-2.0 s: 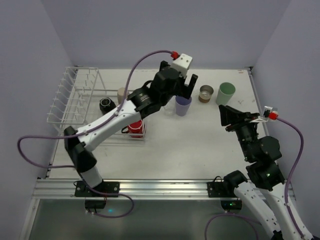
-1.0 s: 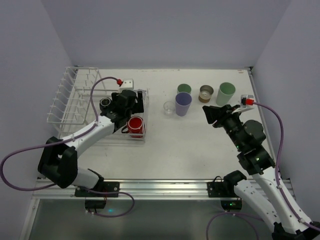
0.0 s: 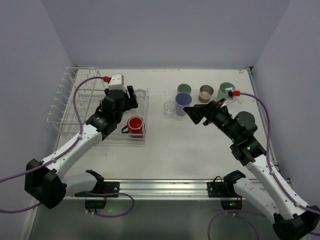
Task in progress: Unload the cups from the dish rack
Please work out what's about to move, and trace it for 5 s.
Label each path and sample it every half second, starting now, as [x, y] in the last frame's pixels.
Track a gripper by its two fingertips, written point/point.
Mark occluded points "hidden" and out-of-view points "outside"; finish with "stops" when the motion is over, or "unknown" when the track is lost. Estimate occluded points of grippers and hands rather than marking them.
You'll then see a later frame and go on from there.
wide clear glass: hidden [143, 100] [156, 105] [160, 106] [181, 116] [187, 126] [180, 129] [177, 130] stops
robot's left gripper: [122, 97]/[135, 96] [130, 94]/[141, 94] [145, 99]/[151, 102] [150, 102]/[154, 105] [137, 101]/[150, 105] [124, 106]/[141, 108] [126, 107]/[143, 108] [132, 95]/[146, 95] [134, 94]/[146, 94] [132, 94]/[142, 93] [131, 92]/[143, 91]
robot's right gripper: [185, 107]/[194, 105] [163, 111]/[168, 109] [162, 109]/[164, 107] [161, 108]/[161, 108] [180, 117]/[180, 117] [186, 128]/[186, 128] [171, 131]/[171, 131] [168, 130]/[174, 127] [169, 127]/[174, 124] stops

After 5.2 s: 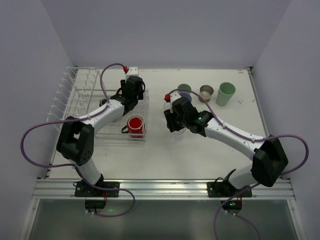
beige cup: hidden hidden hidden hidden hidden [138, 85] [151, 93] [162, 99] [180, 97] [192, 93] [208, 106]
robot's left gripper: [129, 92]/[138, 92] [126, 93]/[140, 93] [115, 89]/[130, 86] [112, 94]/[126, 91] [116, 92]/[127, 90] [124, 77]/[134, 76] [144, 90]/[147, 92] [150, 96]/[154, 99] [124, 94]/[138, 100] [114, 106]/[132, 111] [114, 107]/[132, 112]
robot's right gripper: [168, 126]/[174, 123] [168, 126]/[173, 123] [168, 127]/[173, 124] [168, 125]/[173, 122] [166, 125]/[172, 122] [162, 117]/[173, 111] [159, 109]/[168, 103] [159, 99]/[159, 99] [176, 97]/[176, 97] [187, 86]/[188, 85] [205, 104]/[206, 104]

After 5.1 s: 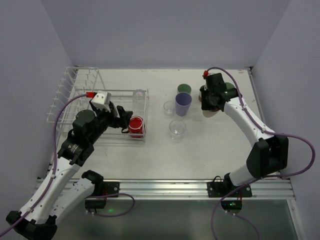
beige cup: [210, 107] [203, 111] stops
red mug: [135, 127] [135, 127] [135, 127] [135, 127] [135, 127] [135, 127] [133, 125] [132, 122] [134, 112] [146, 108] [156, 110]
robot's left gripper: [115, 107]/[132, 112] [116, 108]/[133, 112] [116, 110]/[133, 114] [121, 111]/[135, 112] [121, 123]/[137, 126] [124, 124]/[140, 129] [126, 121]/[142, 127] [124, 120]/[138, 125] [120, 111]/[135, 114] [139, 106]/[150, 111] [149, 111]/[157, 117]
robot's right gripper: [203, 107]/[204, 107] [196, 110]/[197, 110] [191, 109]/[199, 109] [195, 108]/[204, 108] [192, 108]/[201, 108] [191, 107]/[199, 107] [190, 108]/[198, 108] [188, 108]/[198, 108] [178, 109]/[188, 106] [160, 115]/[165, 112] [160, 114]/[161, 112]

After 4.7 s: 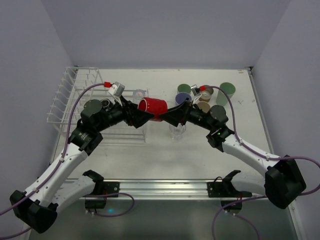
red mug: [153, 109] [159, 111] [171, 113] [189, 122] [205, 129] [200, 130] stops
tall clear glass: [139, 97] [139, 97] [139, 97] [139, 97] [139, 97] [139, 97] [139, 97] [139, 97] [139, 97] [139, 97] [135, 87]
robot's left gripper: [145, 108]/[153, 114] [151, 112]/[158, 118] [143, 107]/[154, 115] [125, 108]/[141, 114] [114, 108]/[133, 112] [116, 108]/[134, 109] [126, 96]/[143, 95] [130, 95]/[144, 94] [128, 96]/[141, 95] [129, 96]/[143, 95] [126, 89]/[138, 88]
robot's right gripper: [159, 115]/[162, 112] [160, 113]/[160, 112] [168, 113]/[168, 113] [201, 116]/[201, 116] [199, 128]/[199, 128] [190, 126]/[197, 126] [189, 121]/[197, 121] [190, 119]/[197, 119] [189, 120]/[196, 120] [188, 120]/[195, 119] [184, 118]/[193, 116]

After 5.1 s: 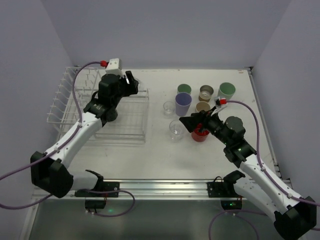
tall clear glass: [134, 84] [150, 90] [165, 98] [184, 106] [219, 112] [226, 113] [224, 114] [223, 115] [222, 116] [222, 116] hidden
robot's left gripper: [125, 84]/[137, 82] [151, 100]/[157, 101] [160, 102]/[164, 105] [153, 103]/[162, 107] [125, 104]/[142, 109] [116, 106]/[134, 110] [114, 108]/[132, 111] [107, 110]/[126, 109] [103, 120]/[119, 112] [102, 117]/[117, 109] [98, 114]/[113, 105]
robot's right gripper: [180, 118]/[191, 114] [167, 120]/[173, 116] [167, 114]/[168, 113] [180, 110]/[180, 110] [218, 110]/[218, 110] [219, 112]/[219, 112] [213, 111]/[219, 113] [207, 102]/[218, 104] [193, 105]/[205, 105] [185, 110]/[195, 108] [181, 113]/[192, 109]

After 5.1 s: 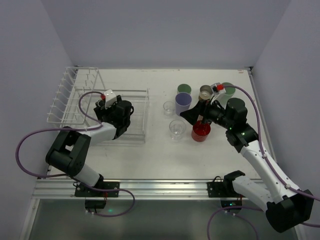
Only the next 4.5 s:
black mug: [108, 109] [112, 105] [118, 100] [138, 98] [152, 101] [157, 101] [165, 113] [183, 143] [188, 149] [187, 148]
robot's left gripper: [97, 113]/[112, 105] [102, 111]/[115, 105] [109, 103]/[124, 97] [131, 98]/[142, 95] [149, 101]/[154, 98] [151, 102]/[156, 99] [142, 99]/[154, 100] [122, 98]/[139, 105] [125, 105]/[141, 114] [123, 105]/[140, 114]
robot's right gripper: [181, 113]/[192, 109] [180, 113]/[190, 109] [179, 111]/[188, 109] [161, 112]/[167, 110] [157, 109]/[161, 108] [155, 105]/[155, 105] [163, 113]/[164, 112] [179, 152]/[180, 152] [182, 150]/[183, 150] [173, 147]/[187, 141]

